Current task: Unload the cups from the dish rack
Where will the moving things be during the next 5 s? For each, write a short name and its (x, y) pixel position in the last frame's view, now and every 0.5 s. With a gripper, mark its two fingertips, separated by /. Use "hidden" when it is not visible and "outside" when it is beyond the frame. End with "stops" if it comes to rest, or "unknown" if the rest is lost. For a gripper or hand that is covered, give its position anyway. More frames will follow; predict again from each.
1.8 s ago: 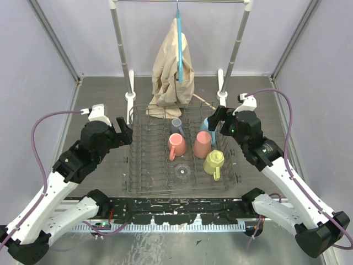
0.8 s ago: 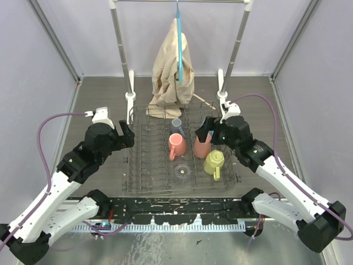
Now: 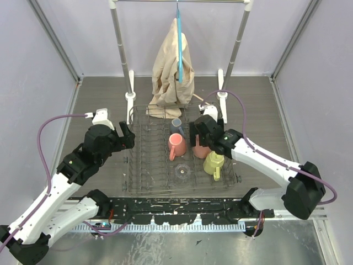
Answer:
tall pink cup: (202, 145) (202, 145) (202, 145) (200, 131) (189, 128) (177, 130) (170, 132) (166, 132) (155, 129) (115, 118) (100, 112)
robot's left gripper: (114, 137)/(133, 134) (114, 137)/(133, 134) (114, 137)/(133, 134) (114, 137)/(133, 133) (130, 131)/(144, 130) (151, 132)/(157, 136) (158, 133)/(159, 136) (157, 136)/(157, 136) (148, 134)/(148, 134) (113, 118)/(113, 118) (99, 108)/(99, 108)
robot's right gripper: (194, 139)/(214, 136) (194, 140)/(211, 138) (196, 141)/(211, 139) (199, 127)/(215, 125) (191, 126)/(203, 123) (183, 127)/(190, 123) (176, 129)/(182, 126) (175, 129)/(178, 126) (180, 131)/(188, 127) (196, 134)/(209, 129) (202, 136)/(217, 131)

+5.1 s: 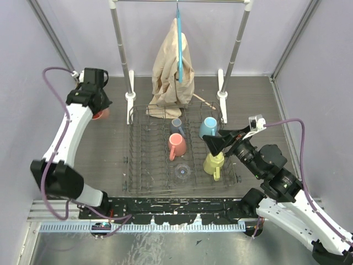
tall pink cup: (98, 111) (106, 114) (109, 122) (108, 125) (108, 125) (108, 125) hidden hidden hidden hidden hidden
robot's left gripper: (103, 106)/(103, 106) (113, 107)/(113, 107) (115, 115)/(115, 115) (115, 121)/(118, 121) (110, 118)/(122, 114) (118, 113)/(131, 108) (125, 132)/(138, 127) (127, 133)/(139, 129) stops
robot's right gripper: (203, 135)/(218, 130) (203, 134)/(220, 130) (203, 135)/(219, 130) (204, 134)/(220, 130) (202, 132)/(220, 129) (198, 133)/(219, 131) (202, 146)/(222, 143) (206, 158)/(225, 156) (204, 164)/(224, 161) (204, 163)/(222, 160) (205, 160)/(223, 158)

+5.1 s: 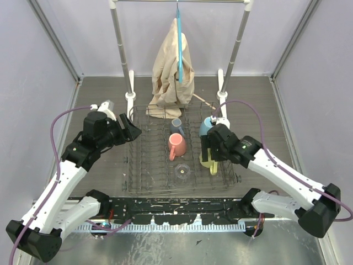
yellow mug: (210, 157) (200, 144) (180, 138) (167, 134) (163, 135) (162, 136) (161, 137) (135, 130) (91, 130) (76, 131) (82, 130)
robot's left gripper: (128, 134)/(141, 131) (137, 134)/(147, 130) (147, 130)/(151, 128) (152, 131)/(152, 133) (157, 136)/(156, 138) (156, 139)/(156, 139) (155, 138)/(155, 138) (132, 126)/(132, 126) (95, 124)/(95, 124) (79, 122)/(79, 122) (88, 122)/(88, 122)
robot's right gripper: (204, 156)/(222, 154) (197, 142)/(214, 139) (179, 138)/(190, 135) (168, 134)/(175, 130) (165, 134)/(171, 131) (165, 135)/(170, 132) (173, 134)/(180, 129) (187, 132)/(197, 126) (194, 136)/(207, 129) (198, 138)/(212, 130) (197, 139)/(211, 130)

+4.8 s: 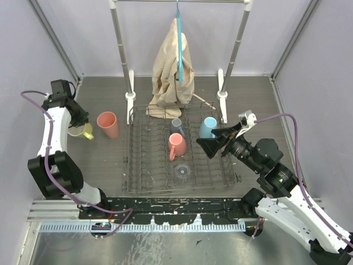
yellow mug: (81, 130) (86, 131) (88, 128) stops
robot's left gripper: (85, 122)/(85, 122) (92, 125)/(92, 125) (90, 122)/(94, 119) (85, 115)/(92, 108) (103, 114)/(112, 107) (115, 140)/(123, 135) (118, 142)/(127, 138) stops
robot's right gripper: (197, 138)/(211, 130) (195, 139)/(210, 131) (195, 139)/(210, 131) (195, 138)/(210, 131) (192, 132)/(211, 129) (198, 121)/(217, 122) (197, 121)/(216, 121) (204, 120)/(223, 120) (201, 124)/(219, 124) (201, 128)/(217, 128) (202, 128)/(217, 128)

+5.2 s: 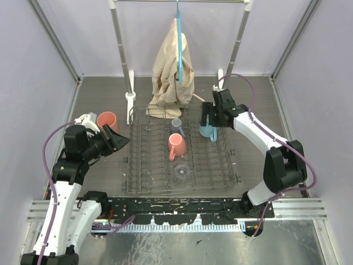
light blue mug: (208, 128) (202, 119) (186, 126) (185, 127) (185, 128) (186, 128) (183, 129) (160, 127) (112, 129) (101, 142) (105, 149)
robot's left gripper: (120, 143)/(129, 139) (126, 140)/(133, 136) (148, 132)/(153, 130) (170, 133)/(176, 134) (178, 130)/(182, 133) (183, 130)/(183, 130) (180, 133)/(180, 133) (160, 130)/(160, 130) (112, 129)/(112, 129) (106, 138)/(106, 138) (114, 143)/(114, 143)
robot's right gripper: (202, 124)/(218, 125) (197, 115)/(212, 117) (186, 121)/(193, 123) (187, 121)/(190, 123) (187, 124)/(189, 126) (188, 123)/(189, 125) (188, 125)/(188, 127) (189, 124)/(192, 126) (189, 126)/(196, 127) (190, 130)/(198, 129) (191, 132)/(199, 131)

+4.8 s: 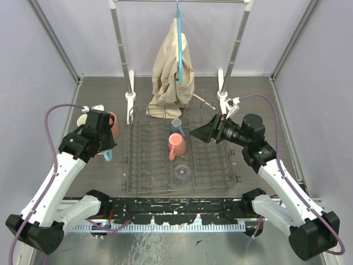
light blue mug: (103, 148) (109, 151) (111, 153) (112, 153) (113, 151) stops
robot's left gripper: (111, 142)/(111, 142) (116, 144)/(116, 144) (119, 147)/(119, 147) (119, 148)/(120, 148) (117, 146)/(121, 145) (110, 140)/(123, 136) (111, 139)/(123, 134) (114, 144)/(126, 140) (117, 145)/(129, 141) stops
robot's right gripper: (191, 132)/(200, 130) (191, 132)/(199, 131) (191, 132)/(199, 131) (191, 132)/(200, 131) (191, 132)/(199, 131) (191, 133)/(200, 132) (183, 142)/(197, 140) (173, 144)/(190, 140) (169, 142)/(186, 136) (169, 144)/(186, 138) (169, 144)/(185, 138)

